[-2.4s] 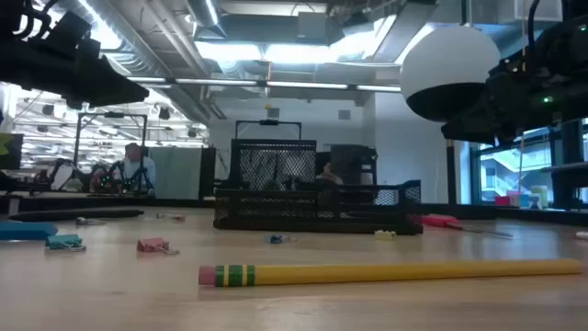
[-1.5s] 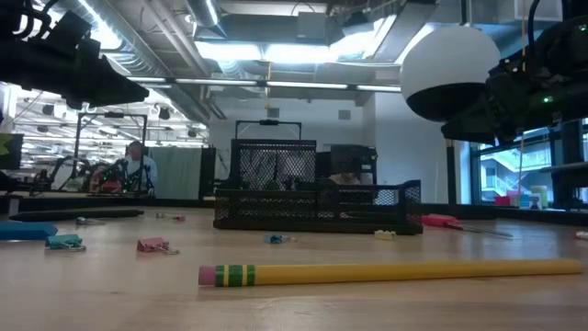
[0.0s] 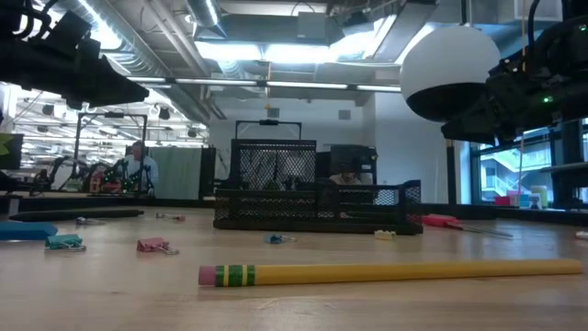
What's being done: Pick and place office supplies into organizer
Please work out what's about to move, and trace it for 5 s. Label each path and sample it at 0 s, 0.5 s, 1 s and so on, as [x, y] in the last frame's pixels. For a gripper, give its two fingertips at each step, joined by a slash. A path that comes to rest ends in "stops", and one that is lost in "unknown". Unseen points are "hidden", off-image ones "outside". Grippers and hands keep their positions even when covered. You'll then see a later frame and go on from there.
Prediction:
robot's right gripper: [440, 130]/[443, 135] [440, 130]/[443, 135] [440, 127]/[443, 136] [436, 111]/[442, 132] [431, 80]/[435, 100] [413, 114]/[429, 133] [415, 172]/[445, 178] [413, 206]/[446, 209] [411, 210]/[443, 213] [413, 210]/[435, 212] [414, 210]/[436, 212]

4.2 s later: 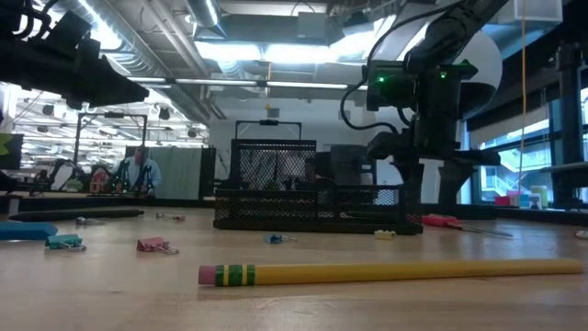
red-handled scissors: [455, 225] [455, 225] [455, 225] [455, 225] [455, 225] [455, 225] [455, 225] [455, 225] [461, 225] [436, 215] [428, 211]
robot's right gripper: [413, 210]/[438, 212] [413, 210]/[436, 212] [414, 210]/[437, 212] [414, 210]/[436, 212] [415, 213]/[436, 214] [422, 230]/[444, 230] [422, 230]/[444, 230] [425, 230]/[441, 230] [425, 230]/[440, 230] [396, 208]/[407, 208] [393, 204]/[403, 204]

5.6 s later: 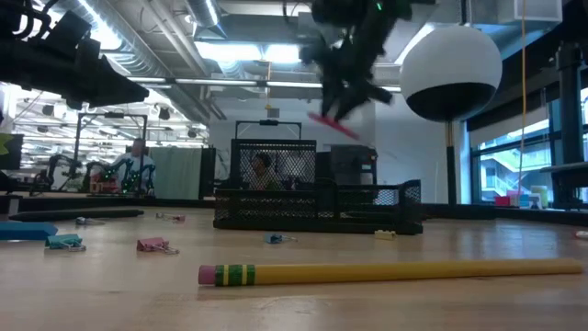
red-handled scissors: [347, 133] [266, 49] [259, 67] [252, 85] [261, 115] [271, 135] [263, 147] [258, 151] stops
robot's right gripper: [319, 119]/[328, 123] [251, 23]/[258, 30] [235, 17]/[243, 26] [232, 50]/[240, 58] [245, 85]/[252, 92] [259, 115]/[266, 121] [258, 115]/[267, 122] [256, 114]/[268, 121] [290, 57]/[300, 69] [356, 84]/[365, 98] [390, 122]/[397, 129]

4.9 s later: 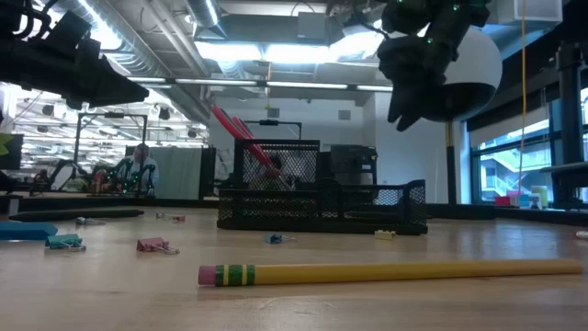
black pen: [388, 215] [388, 215] [388, 215] [388, 215] [388, 215] [388, 215] [389, 215] [366, 189] [312, 112] [278, 58] [263, 35]
robot's left gripper: [145, 98]/[149, 95] [145, 97]/[149, 94] [145, 98]/[150, 93] [145, 98]/[150, 93] [145, 98]/[149, 93] [145, 98]/[149, 93] [145, 98]/[149, 93] [145, 98]/[149, 93] [146, 98]/[150, 94] [146, 13]/[147, 16] [168, 25]/[170, 38]
robot's right gripper: [390, 121]/[398, 129] [392, 150]/[398, 155] [404, 190]/[409, 192] [400, 212]/[404, 212] [403, 223]/[407, 223] [406, 224]/[408, 223] [407, 224]/[408, 224] [375, 195]/[377, 195] [308, 113]/[310, 117] [279, 44]/[280, 50] [259, 24]/[261, 30]

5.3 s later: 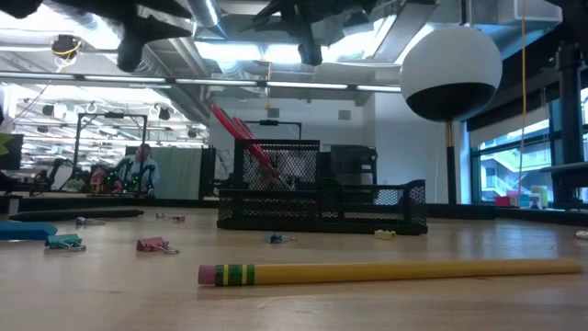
black pen: [254, 21] [251, 21] [248, 17] [247, 11] [247, 8] [246, 7] stops
robot's left gripper: [195, 17]/[194, 33] [229, 3]/[227, 20] [241, 10]/[239, 26] outside/[243, 16] [248, 0]/[246, 17] [247, 6]/[247, 13] [247, 7]/[247, 12] [247, 5]/[247, 10] [246, 8]/[245, 12] [244, 10]/[244, 14] [251, 1]/[252, 3]
robot's right gripper: [255, 19]/[257, 25] [253, 15]/[255, 22] [250, 9]/[252, 16] [249, 5]/[251, 12] outside/[249, 7] outside/[249, 7] outside/[249, 7] outside/[249, 13] outside/[248, 5] [281, 36]/[279, 62] [291, 13]/[279, 35]

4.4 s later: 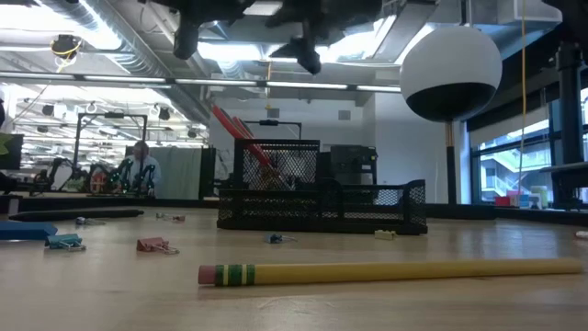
black pen: [243, 6] [242, 4] [251, 3] [261, 8] [272, 13] [270, 47] [276, 69] [283, 85] stops
black mesh desk organizer: [314, 194] [314, 194] [314, 194] [314, 194] [314, 194] [314, 194] [314, 194] [322, 182] stops
robot's left gripper: [244, 9]/[244, 13] [247, 6]/[248, 9] outside outside [285, 13]/[284, 9] [274, 51]/[273, 47] [282, 78]/[282, 75] [289, 91]/[289, 88] stops
robot's right gripper: [270, 25]/[272, 55] [293, 33]/[285, 52] [308, 41]/[301, 60] [358, 23]/[352, 45] [363, 19]/[356, 43] [359, 26]/[356, 48] [360, 21]/[355, 44] [361, 15]/[355, 39] outside/[354, 27] [321, 14]/[319, 40] [278, 38]/[280, 55]

